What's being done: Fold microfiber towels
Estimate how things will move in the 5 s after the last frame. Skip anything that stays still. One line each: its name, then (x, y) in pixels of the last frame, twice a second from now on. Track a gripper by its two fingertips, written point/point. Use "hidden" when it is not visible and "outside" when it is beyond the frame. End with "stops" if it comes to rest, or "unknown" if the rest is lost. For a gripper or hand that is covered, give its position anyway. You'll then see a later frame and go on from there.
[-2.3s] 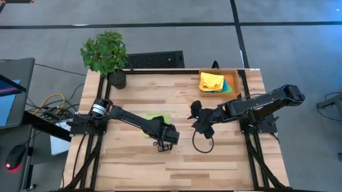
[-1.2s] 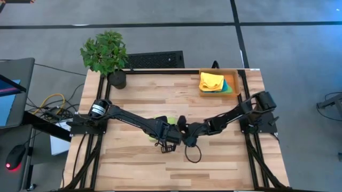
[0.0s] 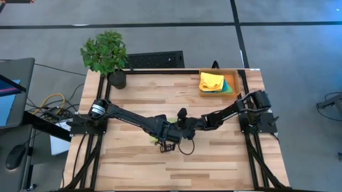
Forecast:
light green microfiber towel: (164, 130) (171, 121) (191, 111) (200, 98) (208, 85) (212, 83) (212, 81) (211, 80) stops
robot's left gripper: (166, 135)/(166, 135) (169, 124)/(169, 124) (186, 112)/(186, 112) (197, 92)/(197, 92) (200, 80)/(200, 80) (204, 78)/(204, 78) (201, 72)/(201, 72) (199, 71)/(199, 72) (197, 69)/(201, 74) (196, 73)/(197, 77) (185, 87)/(185, 87)
robot's right gripper: (175, 124)/(175, 123) (182, 115)/(182, 114) (200, 107)/(200, 107) (216, 90)/(216, 90) (222, 78)/(222, 78) (227, 73)/(227, 73) (224, 68)/(224, 68) (221, 71)/(222, 69) (222, 71)/(226, 66) (221, 70)/(225, 66) (219, 90)/(219, 90)

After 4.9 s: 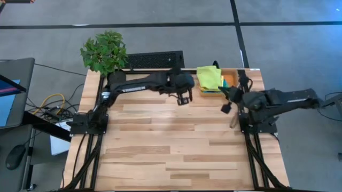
robot's left gripper: (185, 86)/(186, 86) (175, 100)/(175, 100) (158, 105)/(158, 105) (139, 104)/(139, 104) (133, 107)/(133, 107) (133, 109)/(133, 109) stops
robot's right gripper: (218, 87)/(219, 86) (220, 108)/(220, 108) (216, 115)/(216, 115) (210, 116)/(210, 116) (208, 113)/(208, 112) (207, 114)/(207, 114) (206, 112)/(206, 110) stops

